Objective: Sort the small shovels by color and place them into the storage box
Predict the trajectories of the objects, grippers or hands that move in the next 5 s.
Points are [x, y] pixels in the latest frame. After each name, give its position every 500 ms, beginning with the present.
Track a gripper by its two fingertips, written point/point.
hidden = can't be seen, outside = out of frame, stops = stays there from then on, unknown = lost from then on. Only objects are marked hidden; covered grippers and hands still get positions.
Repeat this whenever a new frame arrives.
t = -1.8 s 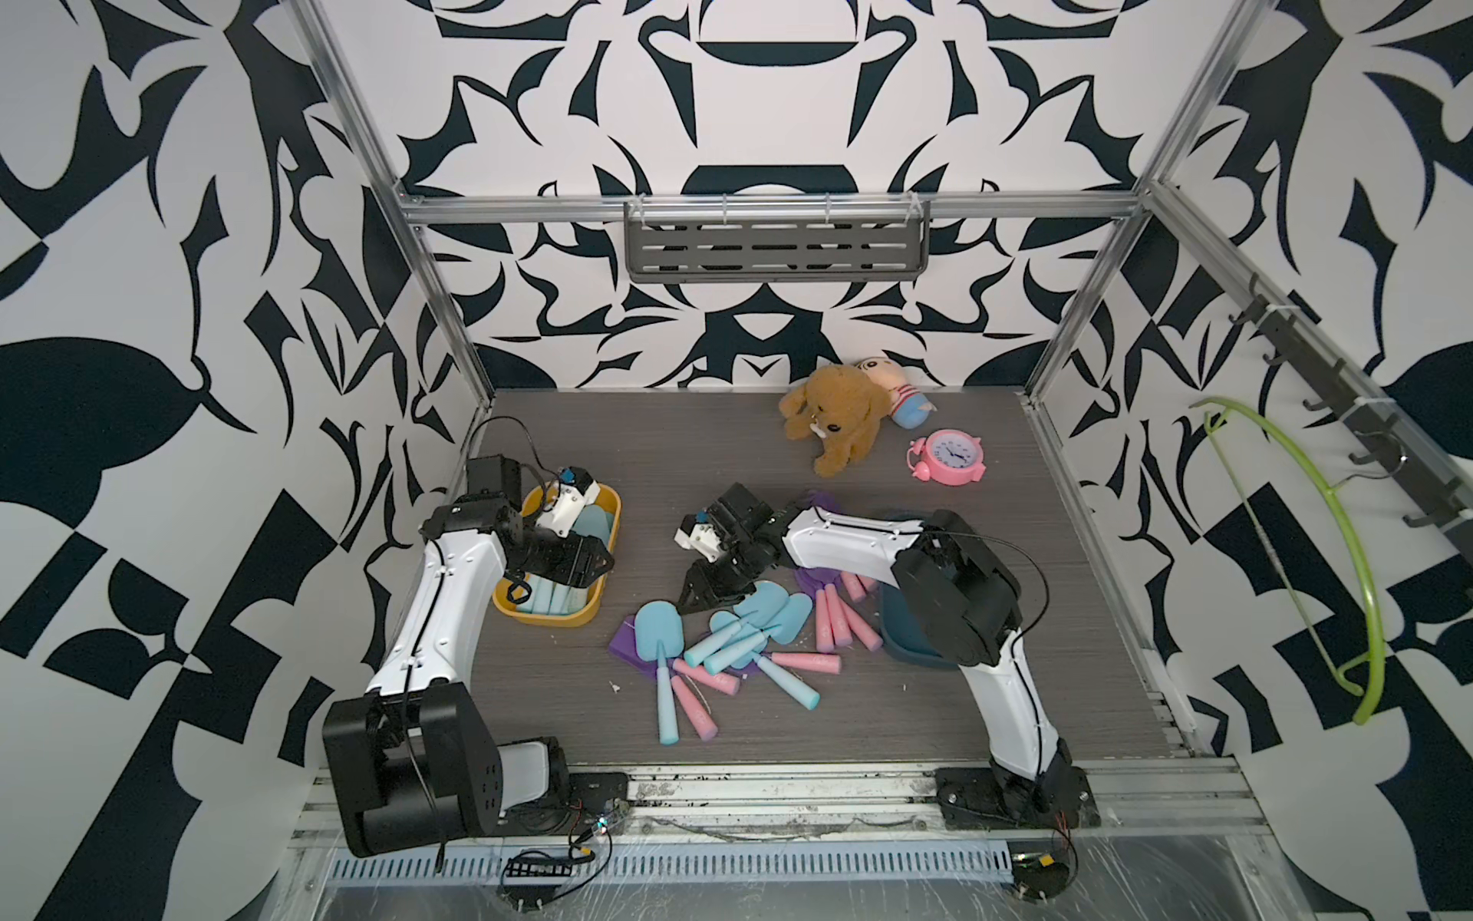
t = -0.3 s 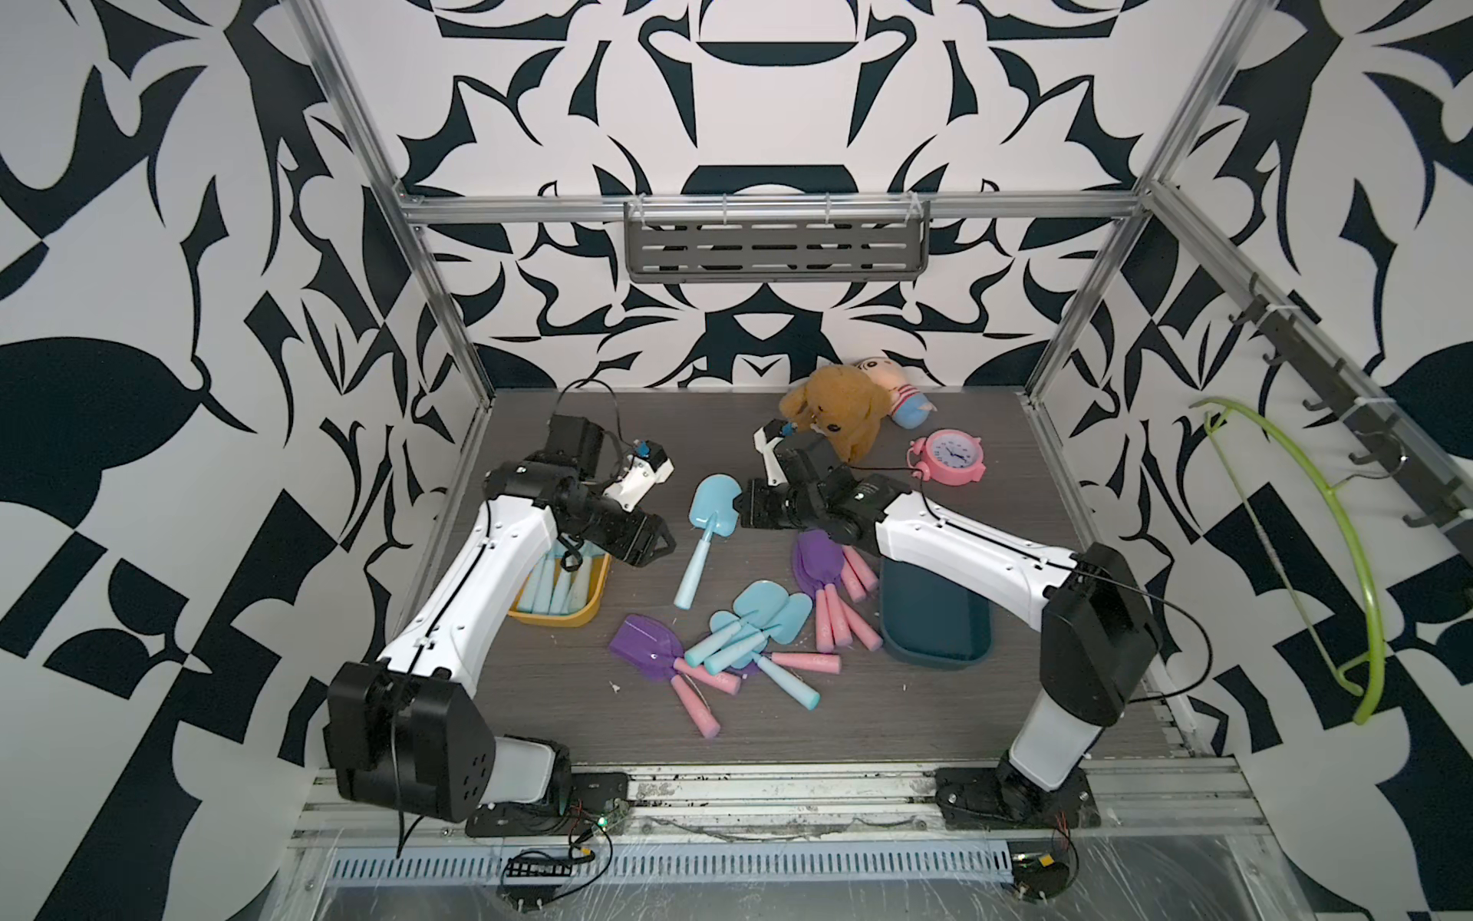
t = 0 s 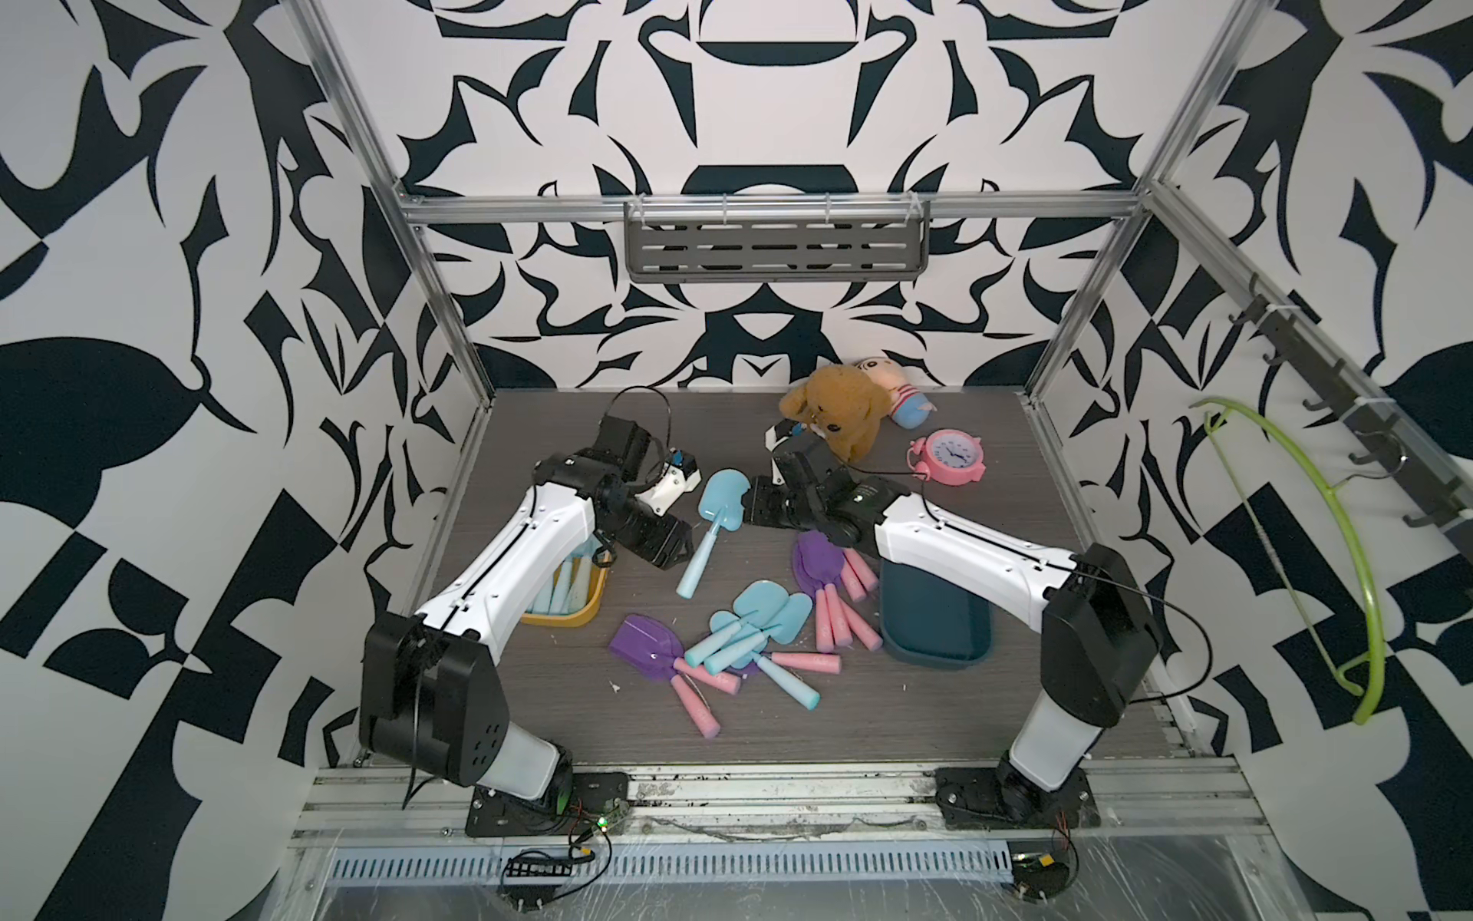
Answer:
light blue square shovel: [716, 525] [718, 521] [720, 518] [703, 507] [627, 499] [562, 527] [555, 553] stops
robot's left gripper: [661, 538]/[688, 554] [688, 529]/[711, 544] [694, 526]/[715, 539] [702, 537]/[712, 544] [599, 531]/[612, 533] [555, 562]/[568, 562] [545, 576]/[566, 574] [537, 565]/[569, 562] [596, 539]/[625, 544] [721, 599]/[738, 620] [717, 612]/[732, 630]
robot's right gripper: [745, 501]/[745, 501] [750, 498]/[750, 498] [753, 498]/[753, 498] [759, 491]/[759, 491] [766, 494]/[781, 500] [776, 506]/[791, 512] [784, 511]/[799, 517] [784, 512]/[800, 517] [782, 526]/[798, 526] [792, 538]/[808, 538] [797, 543]/[813, 543]

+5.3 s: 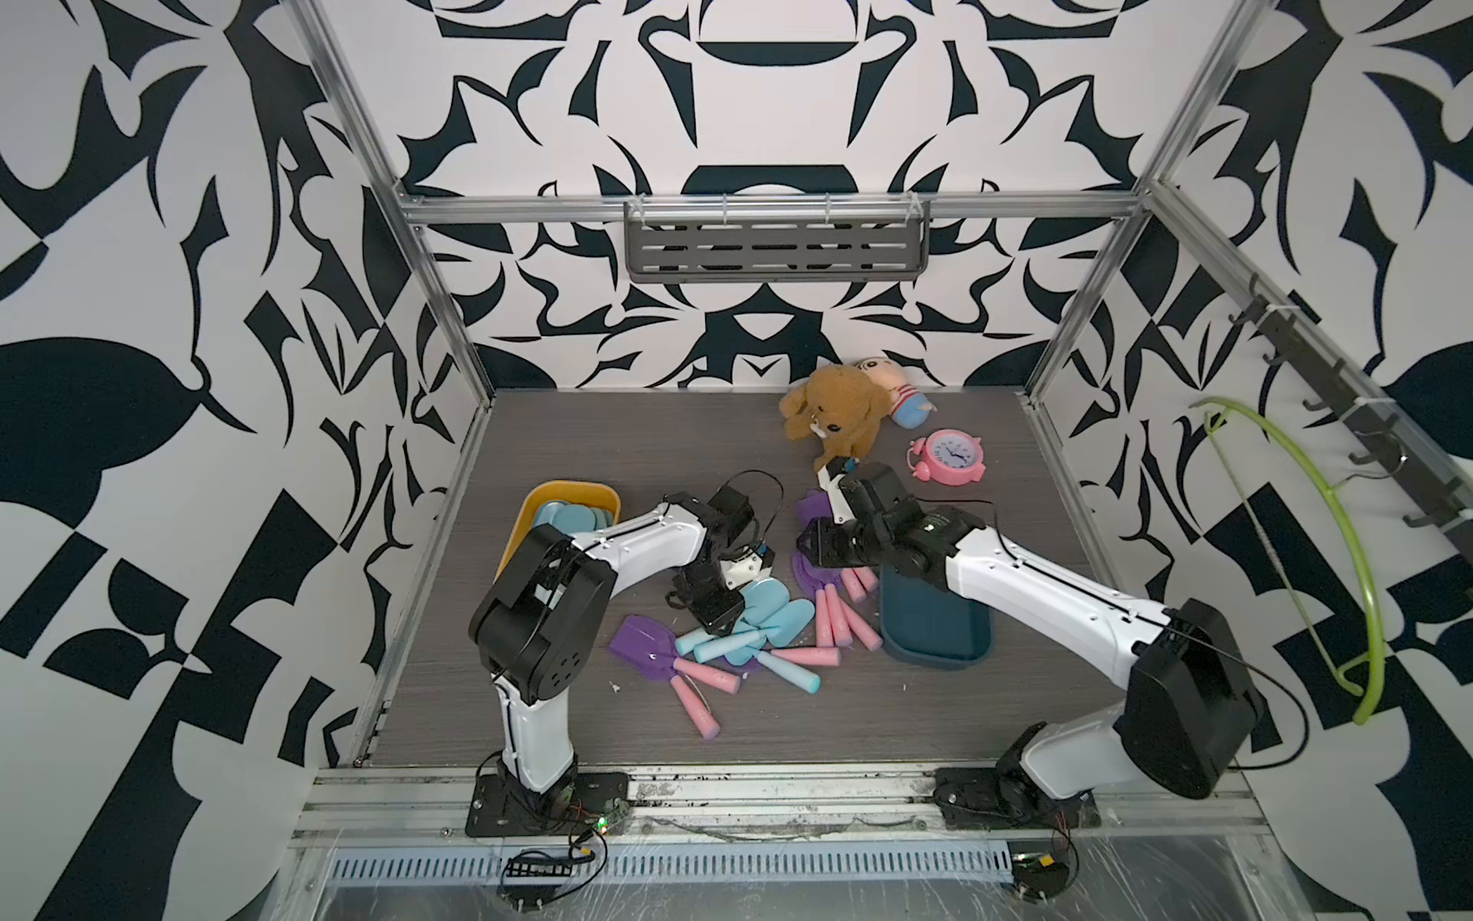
light blue square shovel: [739, 612] [717, 575] [674, 533] [562, 521] [545, 544] stops
light blue pointed shovel: [764, 629] [764, 631] [764, 633] [764, 633] [764, 633] [764, 633] [764, 633] [764, 633] [763, 632] [754, 614] [741, 587]
robot's left gripper: [712, 615]/[726, 632] [710, 609]/[717, 617] [657, 550]/[665, 556] [541, 545]/[553, 546] [534, 565]/[545, 565] [523, 563]/[545, 564] [533, 556]/[556, 556] [643, 556]/[661, 566] [734, 634]/[745, 653] [723, 639]/[734, 657] [718, 632]/[725, 643]
robot's right gripper: [798, 544]/[814, 544] [798, 542]/[814, 543] [769, 530]/[784, 533] [765, 526]/[779, 528] [769, 533]/[783, 534] [769, 532]/[784, 533] [771, 536]/[785, 537] [784, 546]/[799, 545] [814, 557]/[830, 559] stops

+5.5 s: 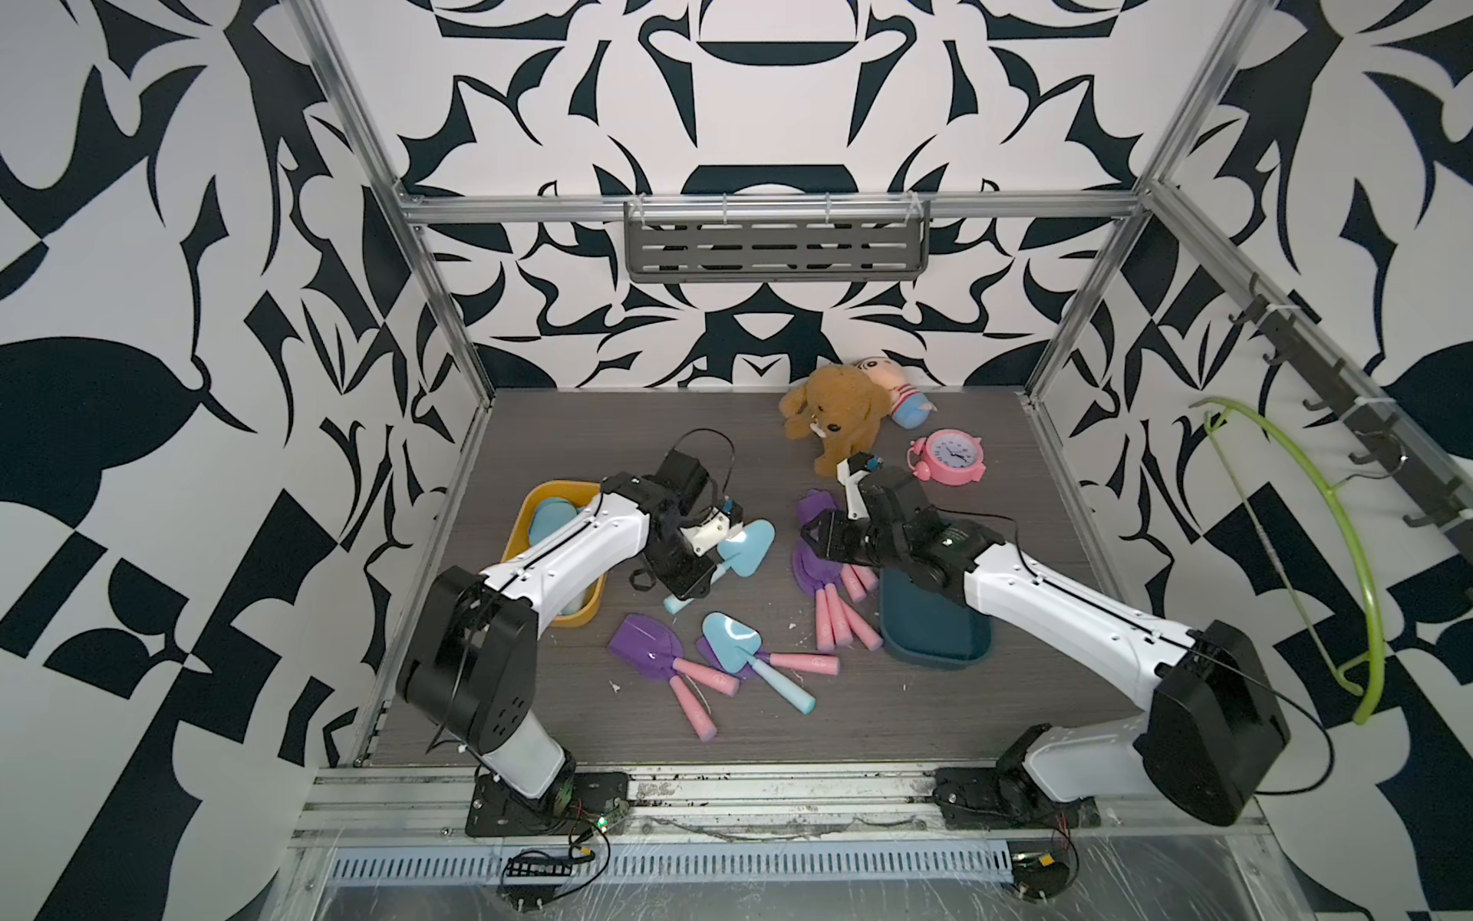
light blue pointed shovel: [727, 560] [714, 545] [706, 537] [693, 532] [674, 524] [654, 517] [615, 523] [566, 539] stops
robot's left gripper: [695, 583]/[703, 591] [682, 569]/[691, 576] [683, 568]/[693, 575] [674, 561]/[692, 572] [679, 561]/[693, 569] [678, 558]/[687, 562] [568, 552]/[579, 552] [552, 568]/[563, 568] [543, 572]/[559, 572] [552, 560]/[573, 560] [668, 562]/[683, 563]
robot's right gripper: [802, 532]/[817, 535] [755, 525]/[770, 529] [740, 516]/[746, 518] [742, 513]/[742, 513] [725, 506]/[725, 506] [712, 504]/[727, 506] [720, 505]/[741, 506] [730, 515]/[751, 515] [736, 516]/[757, 516] [738, 521]/[760, 519] [757, 532]/[779, 528]

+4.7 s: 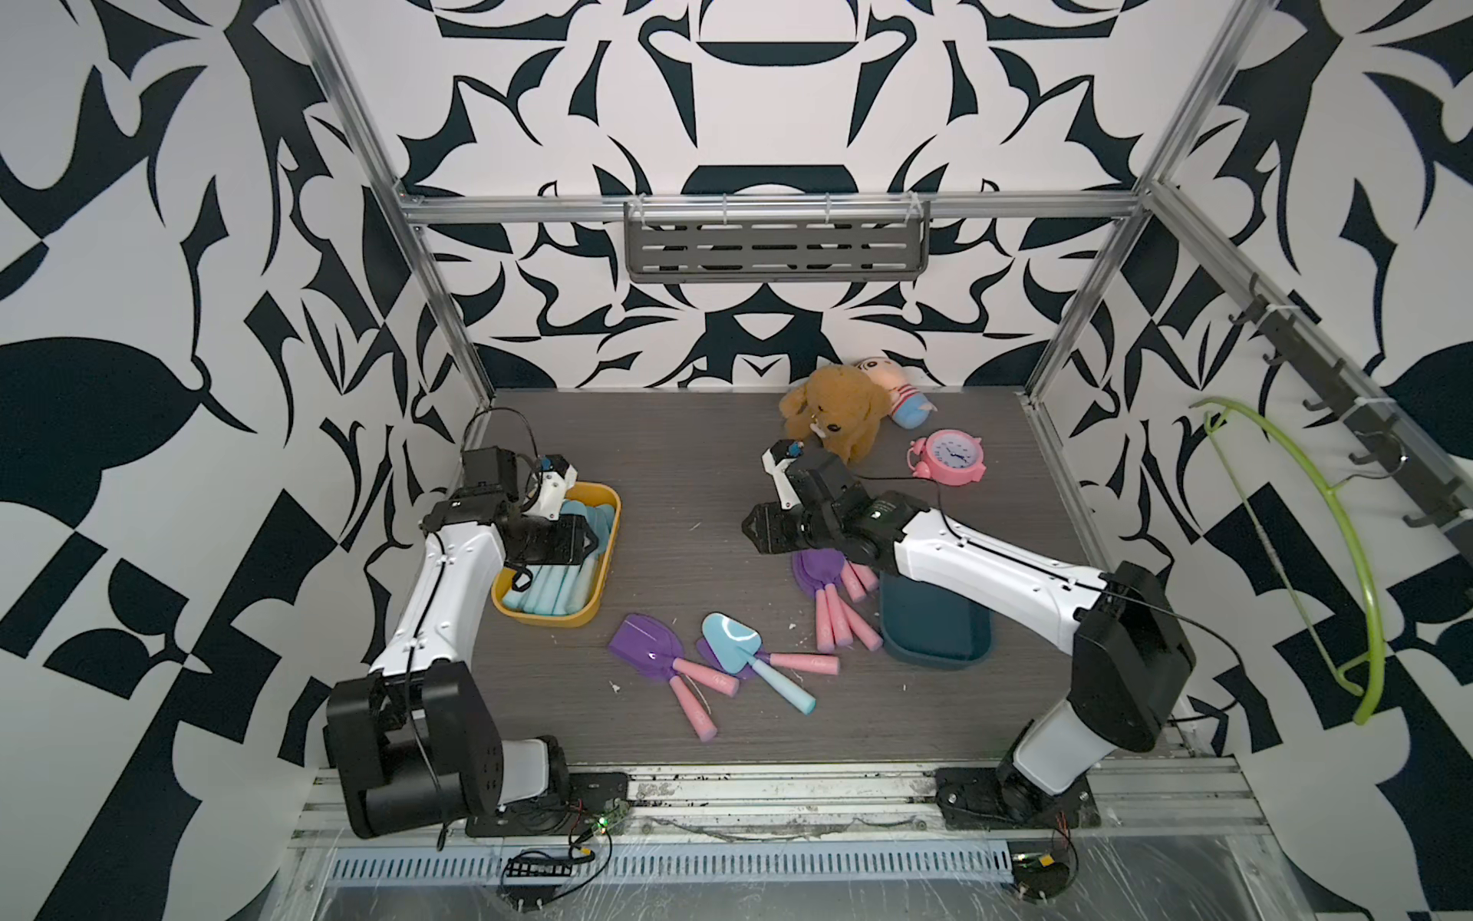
light blue pointed shovel: [750, 656] [750, 655] [750, 651] [750, 647] [746, 642] [733, 636] [730, 633] [723, 599] [716, 563] [705, 537] [688, 532]
robot's left gripper: [575, 544]/[597, 544] [692, 586]/[706, 586] [711, 616]/[721, 614] [717, 622]/[719, 622] [717, 590]/[718, 590] [700, 588]/[700, 589] [696, 583]/[696, 584] [682, 563]/[690, 577] [665, 543]/[684, 554] [675, 555]/[692, 564] [680, 556]/[694, 563]
robot's right gripper: [744, 528]/[765, 525] [764, 536]/[786, 533] [771, 535]/[793, 532] [772, 534]/[795, 531] [761, 543]/[782, 537] [725, 578]/[737, 568] [710, 593]/[715, 587] [709, 584]/[709, 584] [760, 506]/[760, 506] [726, 503]/[726, 503] [714, 499]/[714, 499]

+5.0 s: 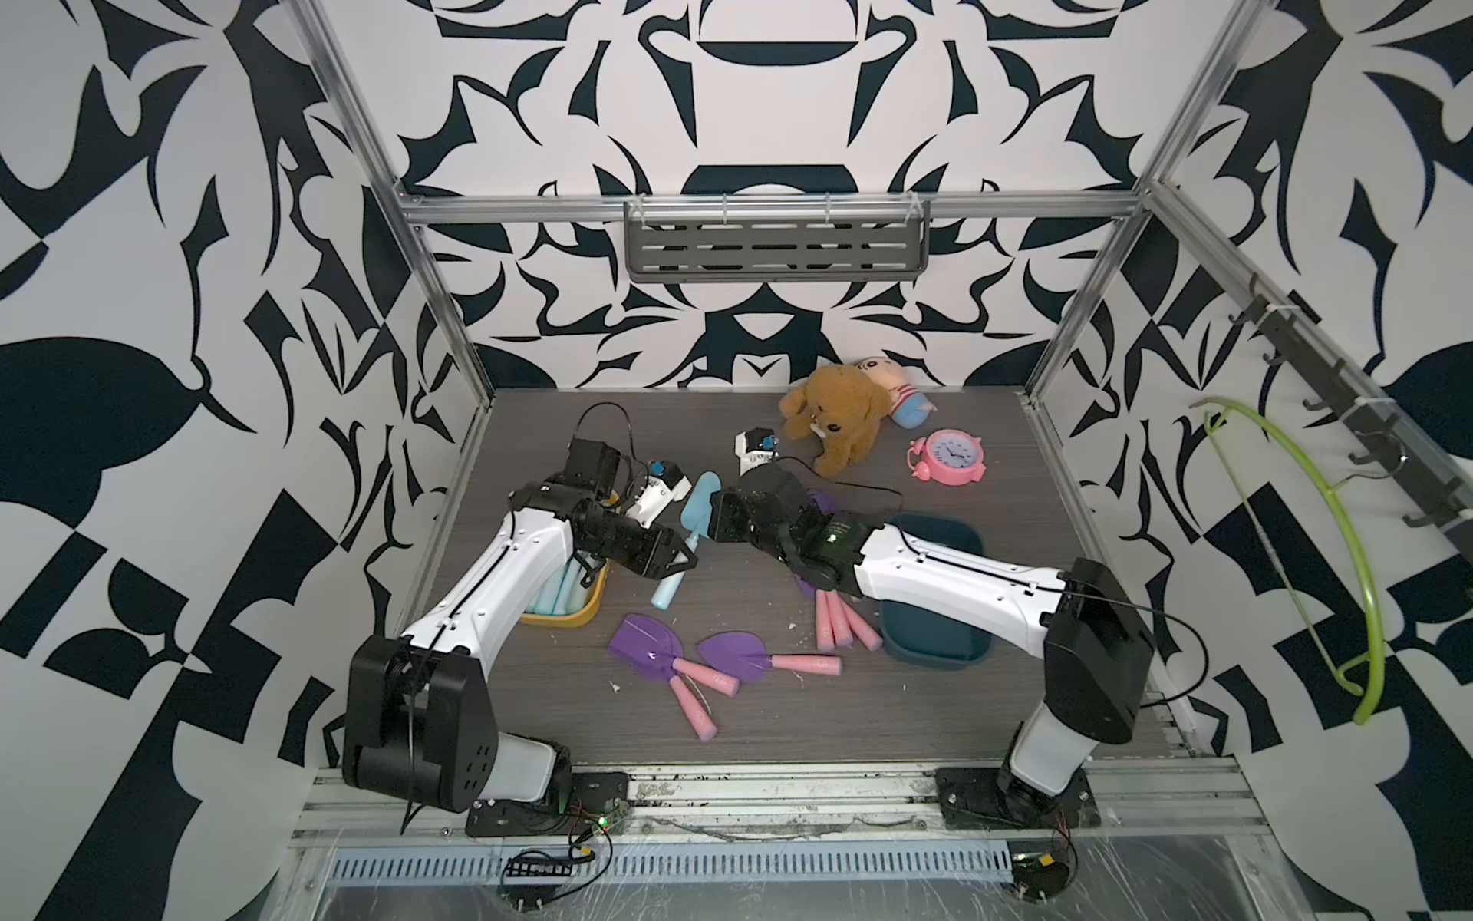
light blue pointed shovel: [688, 532] [669, 526] [625, 522] [594, 539] [573, 550] stops
robot's left gripper: [680, 556]/[694, 563] [680, 554]/[688, 558] [578, 539]/[588, 540] [554, 564]/[565, 565] [549, 571]/[569, 572] [572, 550]/[595, 550] [665, 567]/[682, 575] [697, 587]/[712, 597] stops
robot's right gripper: [714, 499]/[714, 499] [710, 499]/[712, 499] [722, 493]/[745, 493] [740, 513]/[765, 511] [743, 514]/[768, 511] [746, 520]/[770, 513] [797, 545]/[817, 538] [826, 591]/[846, 586] stops

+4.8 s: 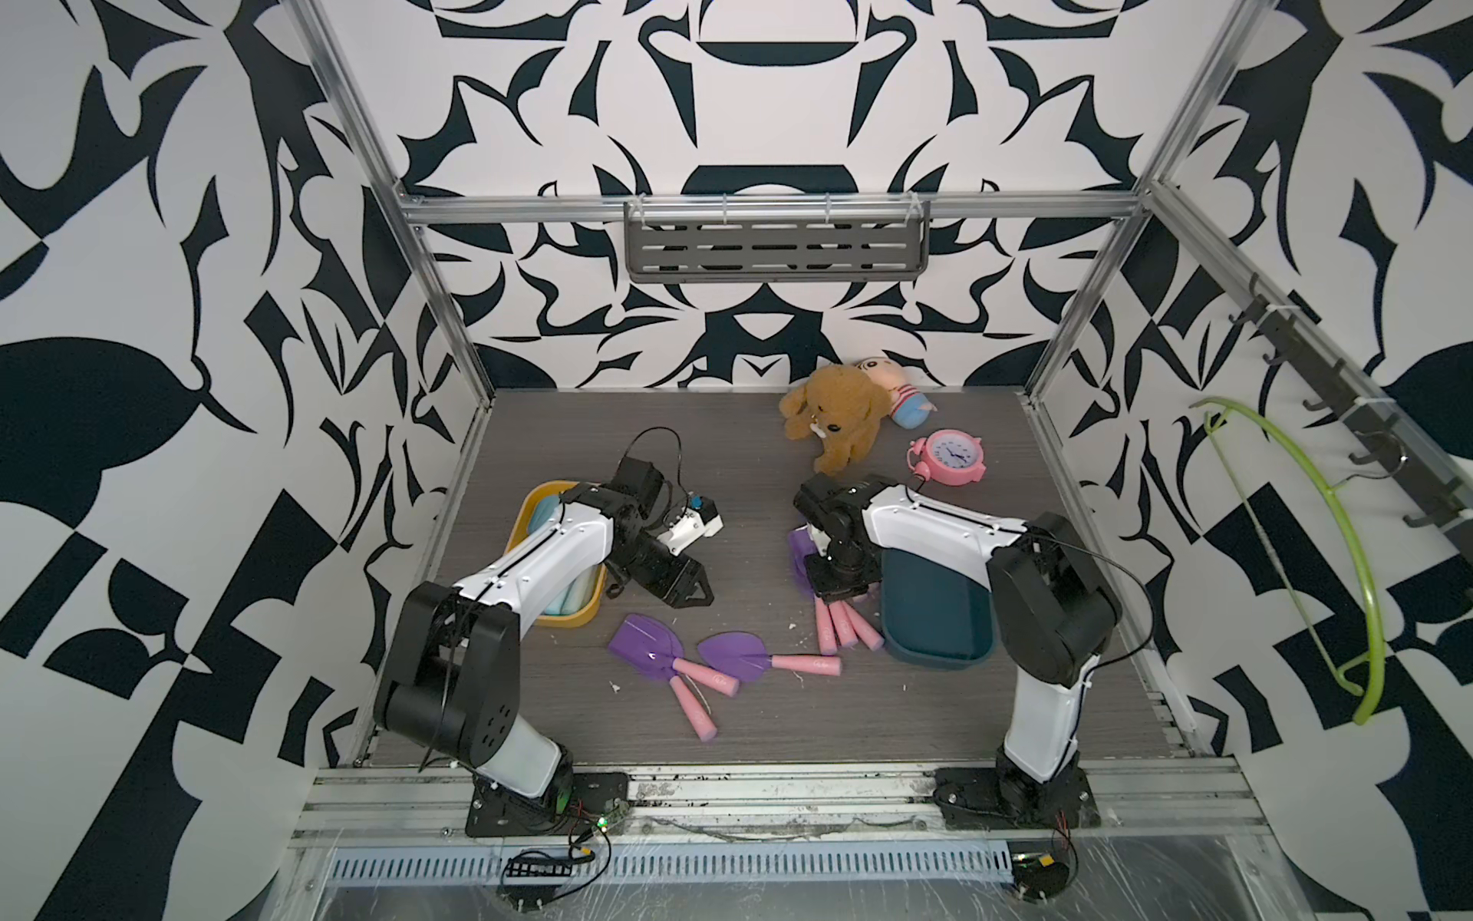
purple shovel with pink handle: [824, 578] [819, 553] [768, 521] [747, 498] [745, 485] [742, 483] [781, 486] [858, 520] [908, 576] stops
robot's left gripper: [693, 590]/[709, 600] [698, 585]/[715, 596] [735, 570]/[748, 574] [733, 574]/[745, 577] [738, 565]/[743, 566] [740, 563]/[744, 563] [734, 564]/[745, 566] [783, 524]/[803, 543] [780, 548]/[802, 563] stops
robot's right gripper: [827, 599]/[836, 597] [819, 576]/[828, 575] [742, 544]/[749, 543] [732, 530]/[739, 529] [732, 520]/[745, 519] [727, 517]/[741, 516] [738, 521]/[747, 520] [890, 537]/[900, 538] [903, 597]/[913, 600] [893, 599]/[903, 601] [890, 598]/[907, 603]

